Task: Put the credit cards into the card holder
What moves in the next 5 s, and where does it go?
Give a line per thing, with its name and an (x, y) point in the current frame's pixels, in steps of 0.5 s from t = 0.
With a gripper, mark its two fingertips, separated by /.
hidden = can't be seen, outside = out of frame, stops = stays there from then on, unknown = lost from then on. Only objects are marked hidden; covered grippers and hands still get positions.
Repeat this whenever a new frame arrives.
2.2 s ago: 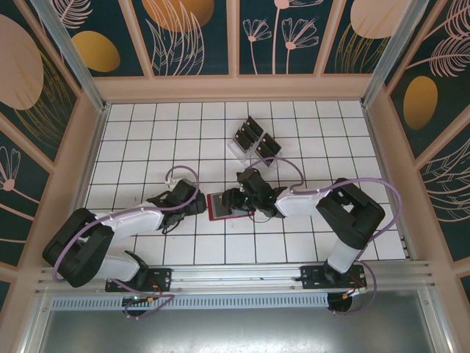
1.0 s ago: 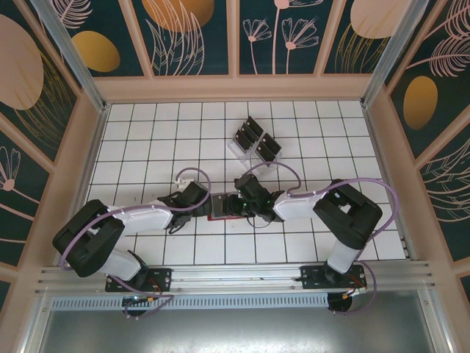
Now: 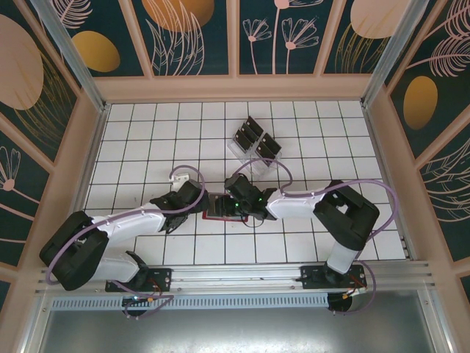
robot's right gripper: (218, 207)/(227, 207) (220, 208)/(226, 208) (217, 207)/(222, 207) (215, 204)/(223, 204) (215, 204)/(223, 204) (213, 202)/(220, 202) (230, 196)/(239, 196) (240, 202)/(250, 201) (227, 203)/(238, 201) (226, 205)/(236, 203) (239, 206)/(250, 205)

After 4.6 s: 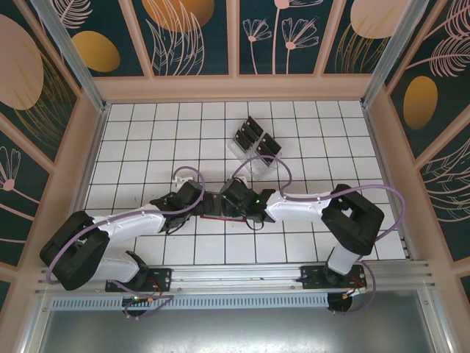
red card holder: (224, 207) (224, 207) (224, 207) (224, 207) (224, 207) (223, 207) (222, 207) (226, 205) (232, 204) stops
black credit card: (213, 204) (213, 204) (213, 204) (213, 204) (213, 204) (212, 204) (211, 204) hidden hidden (236, 205) (237, 206)
robot's left gripper: (182, 202)/(207, 199) (182, 202)/(207, 200) (185, 200)/(209, 197) (187, 199)/(212, 196) (192, 198)/(215, 196) (197, 197)/(220, 195) (201, 198)/(224, 197) (206, 193)/(227, 191) (238, 198)/(257, 197) (228, 191)/(249, 189) (187, 176)/(211, 168)
robot's right gripper: (227, 205)/(237, 203) (242, 207)/(252, 206) (239, 198)/(249, 197) (243, 200)/(254, 199) (258, 203)/(258, 203) (258, 204)/(259, 204) (257, 202)/(257, 202) (255, 202)/(255, 202) (259, 200)/(262, 200) (261, 189)/(265, 190) (232, 193)/(235, 193)

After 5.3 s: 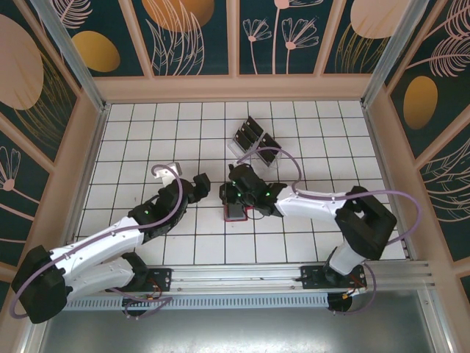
robot's left gripper: (178, 184)/(202, 176) (183, 193)/(207, 187) (197, 201)/(220, 202) (202, 208)/(225, 212) stops
robot's right gripper: (222, 191)/(224, 191) (234, 194)/(234, 194) (242, 198)/(242, 198) (240, 197)/(240, 197) (239, 197)/(239, 197) (239, 197)/(240, 197) (244, 189)/(252, 189) (250, 195)/(256, 195) (251, 195)/(254, 195) stops

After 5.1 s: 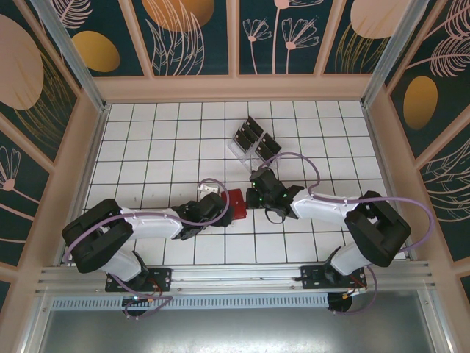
robot's left gripper: (203, 206)/(227, 210) (203, 206)/(227, 210) (203, 206)/(227, 210) (203, 206)/(227, 209) (203, 206)/(227, 209) (198, 206)/(223, 207) (196, 195)/(221, 194) (198, 194)/(223, 193) (192, 185)/(218, 183) (128, 160)/(157, 150) (118, 175)/(144, 166)
robot's right gripper: (250, 197)/(250, 197) (240, 198)/(240, 198) (237, 199)/(237, 199) (236, 200)/(236, 200) (236, 200)/(236, 200) (236, 202)/(236, 202) (232, 200)/(232, 200) (230, 202)/(235, 202) (229, 192)/(240, 192) (301, 142)/(326, 151) (331, 160)/(355, 171)

